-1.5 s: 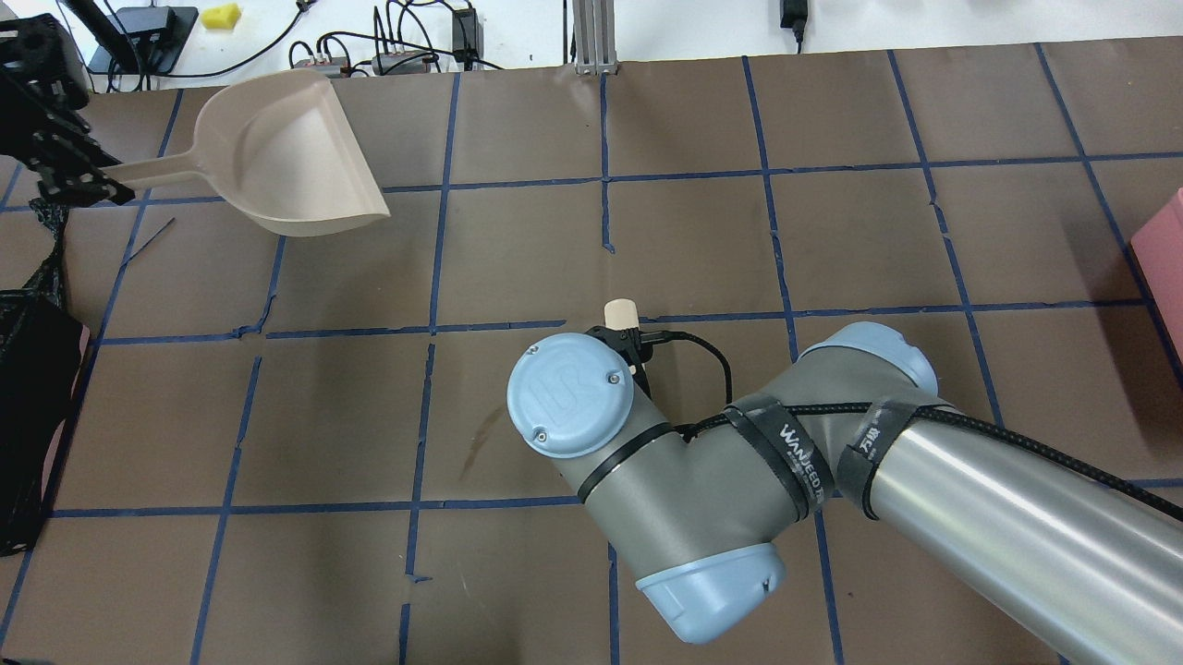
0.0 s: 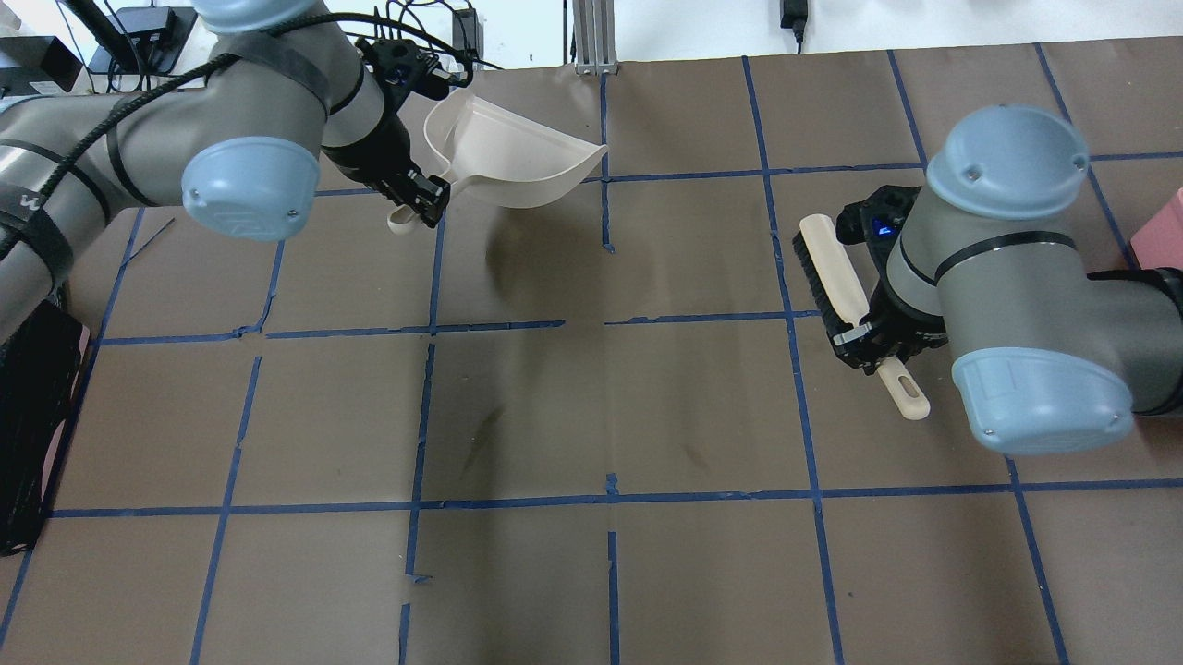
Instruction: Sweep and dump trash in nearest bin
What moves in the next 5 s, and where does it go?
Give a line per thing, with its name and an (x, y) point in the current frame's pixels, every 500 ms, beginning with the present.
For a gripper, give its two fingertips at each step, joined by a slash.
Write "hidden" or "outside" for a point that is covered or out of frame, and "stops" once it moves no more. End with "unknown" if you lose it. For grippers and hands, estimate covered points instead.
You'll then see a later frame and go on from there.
white dustpan: (505, 157) (570, 185) (611, 206) (611, 210) (616, 218) (621, 229) stops
cream hand brush with black bristles: (854, 308) (868, 302) (876, 297) (873, 296) (868, 296) (863, 297) (856, 301) (784, 364) (712, 426) (655, 481) (643, 507)
robot's left gripper: (420, 214)/(441, 224) (521, 250)/(544, 255) (573, 274)/(597, 276) (576, 279)/(600, 279) (597, 290)/(622, 291) (578, 278)/(629, 281) (479, 228)/(551, 233) (375, 230)/(457, 236) (291, 218)/(383, 220) (277, 215)/(370, 217) (277, 215)/(371, 217)
robot's right gripper: (867, 366)/(891, 361) (890, 358)/(914, 352) (892, 356)/(916, 350) (889, 356)/(913, 350) (882, 352)/(906, 347) (879, 355)/(903, 349) (869, 360)/(893, 355) (798, 393)/(824, 390) (694, 466)/(720, 465) (646, 541)/(672, 539) (638, 563)/(663, 561)

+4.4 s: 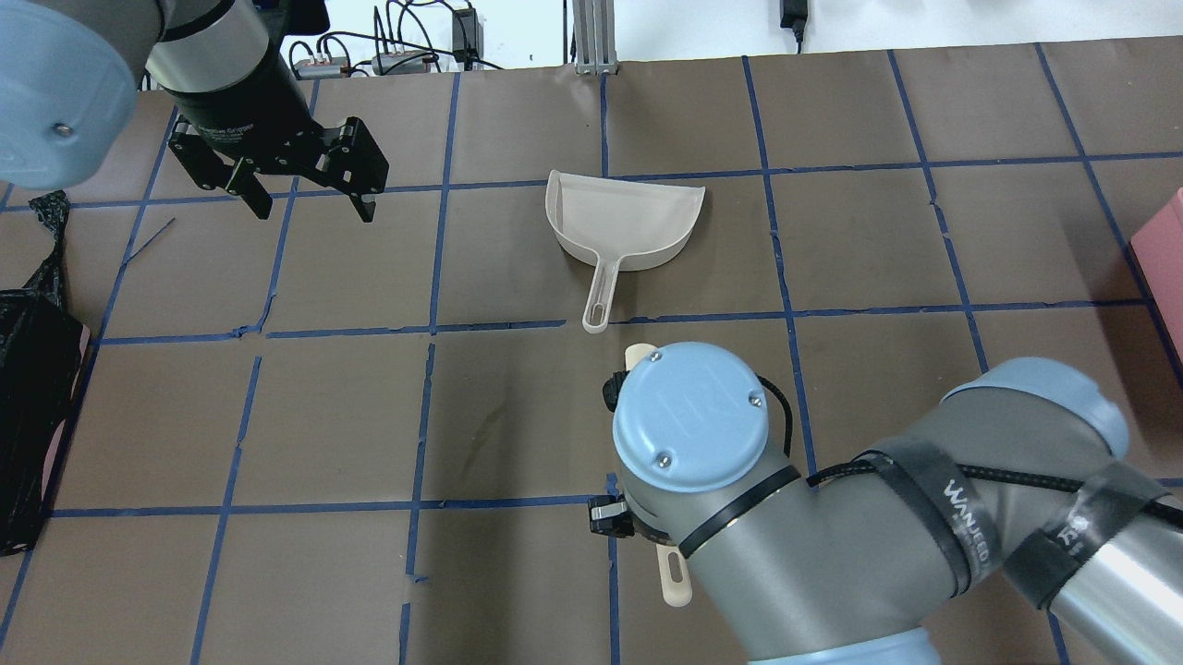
cream hand brush with black bristles: (658, 473) (646, 503) (635, 510) (623, 514) (627, 517) stops
robot's left gripper: (277, 215)/(370, 216) (278, 217)/(371, 219) (276, 213)/(370, 215) (277, 222)/(371, 224) (271, 219)/(366, 221) (274, 222)/(369, 224) (261, 231)/(359, 233) (252, 218)/(350, 222) stops
robot's right gripper: (652, 527)/(678, 525) (638, 559)/(663, 557) (629, 562)/(653, 560) (617, 567)/(640, 564) (622, 573)/(645, 571) (620, 575)/(645, 573) (607, 574)/(658, 570) (596, 534)/(659, 527) (619, 432)/(695, 428) (675, 321)/(762, 323) (741, 244)/(834, 248)

